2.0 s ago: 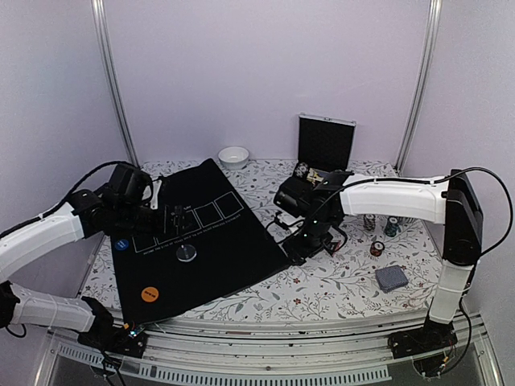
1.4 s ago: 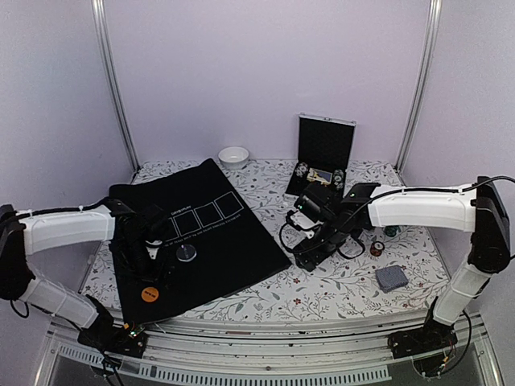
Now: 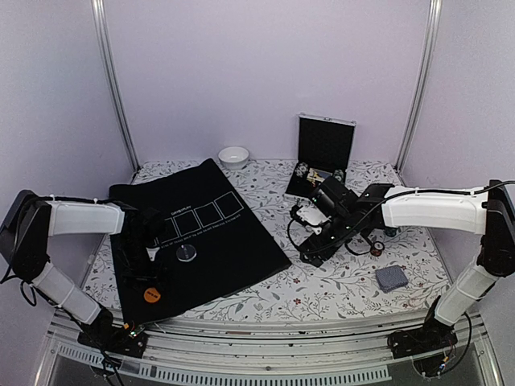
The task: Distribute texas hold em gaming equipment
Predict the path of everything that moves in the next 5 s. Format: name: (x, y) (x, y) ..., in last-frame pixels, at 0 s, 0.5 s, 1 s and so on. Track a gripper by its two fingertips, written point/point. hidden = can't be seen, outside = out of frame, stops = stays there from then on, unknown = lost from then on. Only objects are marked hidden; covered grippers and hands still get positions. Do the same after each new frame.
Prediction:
orange big blind button: (152, 295) (152, 295) (152, 295) (152, 295) (157, 259) (164, 216) (169, 199) stops
robot's left gripper: (144, 293)/(164, 294) (144, 296)/(163, 297) (140, 297)/(163, 300) (147, 296)/(163, 298) (151, 274)/(166, 276) (159, 213)/(172, 214) (164, 196)/(175, 196) (160, 198)/(181, 198) (144, 152)/(171, 157) (150, 154)/(180, 159) (152, 170)/(180, 175)
robot's right gripper: (303, 259)/(321, 242) (303, 258)/(322, 241) (304, 257)/(322, 240) (304, 257)/(322, 241) (305, 257)/(323, 240) (309, 252)/(328, 237) (312, 235)/(333, 222) (308, 224)/(332, 211) (317, 209)/(346, 197) (354, 198)/(384, 199) (363, 198)/(387, 200)

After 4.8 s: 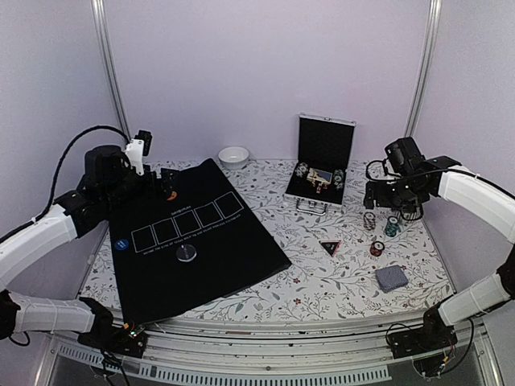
black and white poker chips: (369, 218) (369, 218) (369, 218) (369, 218) (369, 218) (369, 217) (369, 208) (335, 218) (272, 243) (257, 251) (257, 252)
robot's right gripper: (365, 202)/(394, 206) (355, 209)/(379, 206) (361, 217)/(381, 213) (364, 218)/(378, 215) (362, 218)/(377, 216) (364, 220)/(375, 218) (366, 215)/(377, 213) (324, 192)/(335, 188) (249, 242)/(258, 236) (253, 256)/(262, 248) (254, 258)/(261, 249)

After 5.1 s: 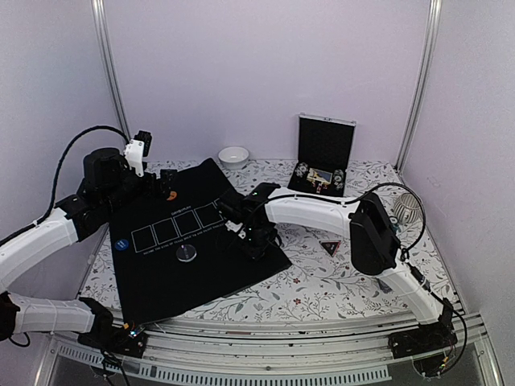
robot's left gripper: (147, 165)/(176, 172) (147, 165)/(176, 172) (147, 165)/(176, 172) (147, 165)/(176, 172) (146, 165)/(176, 172) (147, 165)/(176, 173) (147, 165)/(176, 173) (147, 166)/(176, 174) (147, 166)/(176, 174) (147, 167)/(176, 175) (184, 200)/(197, 199)
robot's right gripper: (254, 258)/(261, 249) (253, 259)/(262, 248) (250, 261)/(267, 242) (237, 247)/(258, 226) (328, 193)/(356, 187) (356, 213)/(379, 208) (362, 222)/(378, 218) (366, 224)/(375, 222) (367, 222)/(377, 220) (333, 215)/(343, 211) (272, 234)/(282, 226)

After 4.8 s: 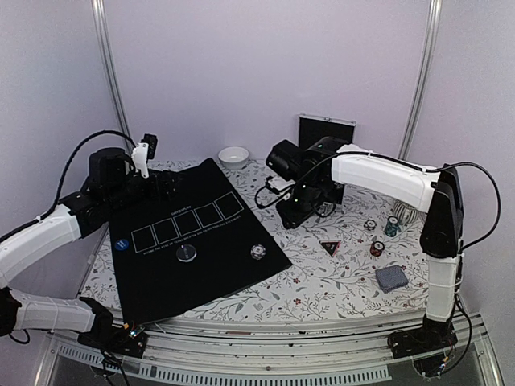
black and white poker chips: hidden hidden hidden hidden hidden (224, 226) (191, 222) (132, 216) (118, 218) (121, 224) (123, 224)
robot's left gripper: (165, 175)/(185, 177) (209, 224)/(217, 219) (230, 236)/(233, 230) (240, 237)/(243, 231) (244, 236)/(245, 235) (240, 235)/(241, 234) (172, 196)/(174, 194) (111, 206)/(112, 203) (117, 223)/(118, 221) (117, 225)/(119, 220) (114, 231)/(117, 219)
robot's right gripper: (289, 224)/(299, 217) (250, 244)/(258, 234) (237, 245)/(245, 233) (239, 245)/(247, 234) (240, 244)/(248, 233) (234, 247)/(253, 221) (254, 228)/(279, 201) (283, 231)/(308, 207) stops

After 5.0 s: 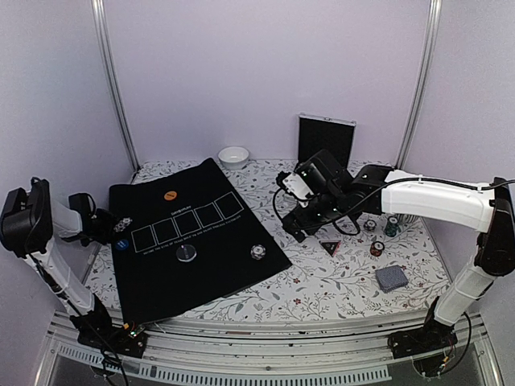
robot's left gripper: (113, 232)/(117, 218) (104, 227)/(112, 205) (102, 174)/(123, 156) (109, 182)/(133, 170) (111, 181)/(135, 171) (111, 181)/(136, 171) (111, 181)/(135, 171) (110, 181)/(135, 171) (141, 178)/(157, 170) (213, 211)/(222, 205) (229, 222)/(232, 218)
robot's right gripper: (285, 228)/(310, 205) (289, 219)/(315, 197) (352, 192)/(378, 187) (355, 210)/(379, 206) (357, 227)/(377, 222) (360, 228)/(375, 225) (364, 227)/(374, 225) (359, 219)/(369, 215) (299, 197)/(309, 190) (233, 226)/(240, 213) (227, 228)/(234, 215)

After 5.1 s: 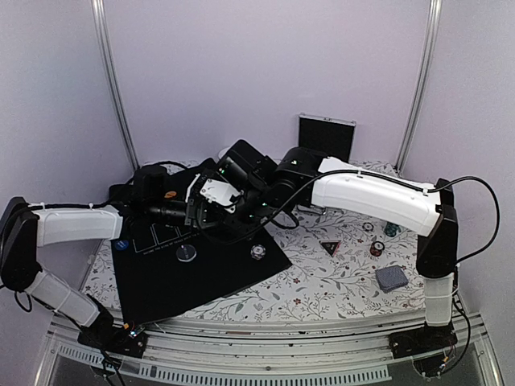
robot's left gripper: (230, 222)/(232, 220) (231, 218)/(232, 218) (186, 170)/(187, 169) (192, 187)/(193, 186) (188, 192)/(195, 185) (171, 189)/(189, 174) (161, 145)/(185, 135) (133, 173)/(161, 172) (137, 184)/(164, 186) stops
robot's right gripper: (227, 227)/(234, 214) (228, 230)/(239, 209) (248, 216)/(273, 187) (257, 218)/(283, 191) (257, 218)/(283, 190) (280, 204)/(309, 182) (352, 208)/(382, 202) (385, 211)/(405, 213) (385, 220)/(405, 221) (387, 221)/(404, 222) (388, 223)/(399, 223)

